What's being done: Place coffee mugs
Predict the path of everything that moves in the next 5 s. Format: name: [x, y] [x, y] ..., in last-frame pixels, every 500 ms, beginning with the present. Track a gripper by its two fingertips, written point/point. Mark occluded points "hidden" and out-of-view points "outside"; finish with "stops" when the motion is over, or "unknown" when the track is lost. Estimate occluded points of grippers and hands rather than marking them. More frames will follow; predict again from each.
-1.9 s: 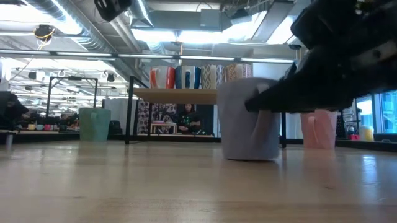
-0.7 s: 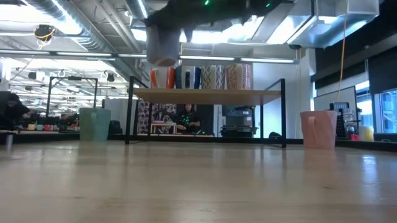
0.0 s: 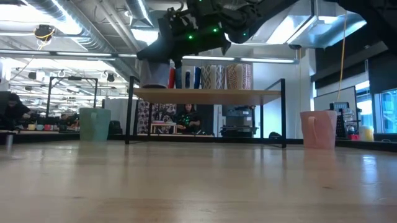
robot's right gripper: [140, 55]/[140, 55] [141, 59]/[142, 60] [141, 66]/[145, 68] [148, 64]/[153, 69] [162, 60]/[167, 66] [192, 23]/[195, 34] [224, 18]/[226, 35] outside outside outside outside

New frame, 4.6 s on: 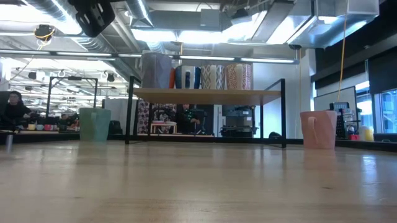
orange faceted mug: hidden hidden [288, 96] [281, 112] [277, 121] stops
robot's left gripper: outside outside outside outside outside outside [131, 1]/outside [194, 44]/[194, 41] [246, 101]/[247, 100] [247, 106]/[248, 105] [247, 94]/[248, 92]
robot's right gripper: outside outside [283, 71]/[283, 71] [270, 95]/[271, 97] [258, 84]/[261, 94] [264, 6]/[262, 31] outside/[297, 0] [344, 70]/[333, 88] [339, 90]/[327, 106] [338, 95]/[324, 112] [302, 104]/[293, 115]

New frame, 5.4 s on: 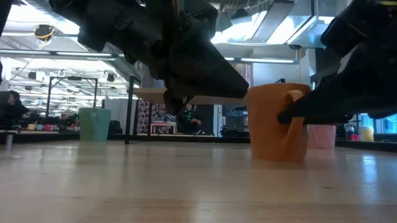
orange faceted mug: [279, 123] [279, 106] [244, 73] [185, 30] [186, 49] [187, 68] [187, 69] stops
robot's left gripper: [247, 93]/[248, 90] [242, 61]/[242, 58] outside outside outside outside outside outside outside outside outside
robot's right gripper: [288, 114]/[281, 121] [282, 106]/[281, 107] [226, 17]/[225, 17] [171, 0]/[171, 1] [178, 30]/[178, 30] [178, 52]/[178, 52] [178, 57]/[178, 57] [181, 64]/[181, 66] [185, 63]/[186, 67] [196, 66]/[197, 70] [191, 62]/[192, 67]

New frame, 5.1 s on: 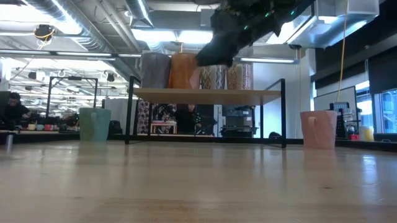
pink faceted mug: [319, 129] [319, 129] [319, 129] [319, 129] [319, 129] [319, 129] [322, 118] [316, 109] [297, 104] [255, 70] [225, 59]
robot's right gripper: [195, 57]/[197, 63] [261, 39]/[263, 48] [307, 74]/[316, 78] [305, 105]/[314, 107] [300, 114]/[307, 116] [305, 116]/[310, 117] [311, 118]/[311, 118] [317, 87]/[317, 87] [301, 79]/[301, 79] [252, 45]/[252, 45] [220, 47]/[220, 47]

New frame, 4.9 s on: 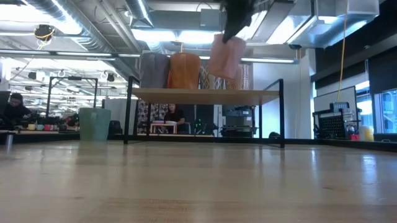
pink faceted mug: [226, 56] [219, 69] [217, 71] stops
green faceted mug: [94, 125] [94, 125] [94, 125] [94, 125] [94, 125] [94, 125] [94, 125] [94, 125] [94, 124] [89, 119] [81, 97]
robot's left gripper: outside outside outside outside outside [120, 5]/outside [111, 62]/[118, 59] [101, 95]/[108, 94] [100, 113]/[106, 113] [101, 114]/[101, 114] [90, 83]/[90, 83]
robot's right gripper: [224, 42]/[224, 42] [217, 59]/[217, 59] [211, 58]/[212, 59] [207, 56]/[209, 57] [207, 41]/[211, 46] [234, 12]/[235, 22] [266, 22]/[267, 30] [277, 27]/[276, 33] [276, 26]/[275, 32] [276, 26]/[275, 32] [275, 22]/[277, 32]

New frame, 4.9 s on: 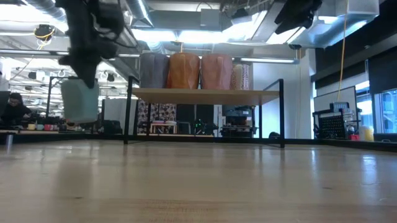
green faceted mug: [80, 101] [84, 79] [129, 87] [205, 108] [234, 114] [240, 118] [241, 121] [239, 121] [237, 121] [240, 96] [243, 70]
robot's left gripper: [92, 90]/[92, 90] [86, 59]/[86, 59] [123, 58]/[123, 57] [215, 80]/[216, 80] [252, 87]/[256, 86] [252, 89]/[265, 81] [212, 18]/[218, 6] [131, 10]/outside [114, 14]/outside [117, 17]/[113, 3] [114, 20]/[109, 8]
robot's right gripper: [275, 24]/[276, 33] [279, 14]/[280, 29] [358, 47]/[346, 63] [382, 69]/[366, 81] [379, 69]/[363, 81] [374, 68]/[358, 79] [340, 35]/[322, 55] [266, 102]/[265, 113] [228, 110]/[235, 119] [213, 109]/[222, 118] [211, 103]/[212, 104]

